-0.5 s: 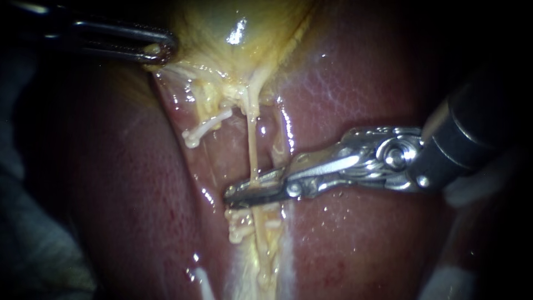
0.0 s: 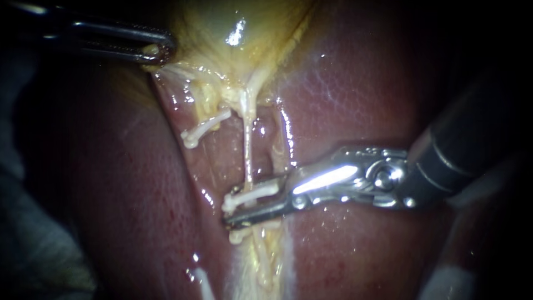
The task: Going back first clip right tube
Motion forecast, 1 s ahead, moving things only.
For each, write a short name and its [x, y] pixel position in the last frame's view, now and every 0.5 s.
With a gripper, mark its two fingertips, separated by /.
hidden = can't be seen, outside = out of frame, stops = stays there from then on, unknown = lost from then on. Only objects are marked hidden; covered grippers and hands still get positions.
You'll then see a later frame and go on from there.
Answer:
white plastic surgical clip: [251, 197] [260, 188] [256, 190]
right gripper: [232, 192]/[226, 223] [259, 175]/[249, 217] [313, 155]/[309, 203]

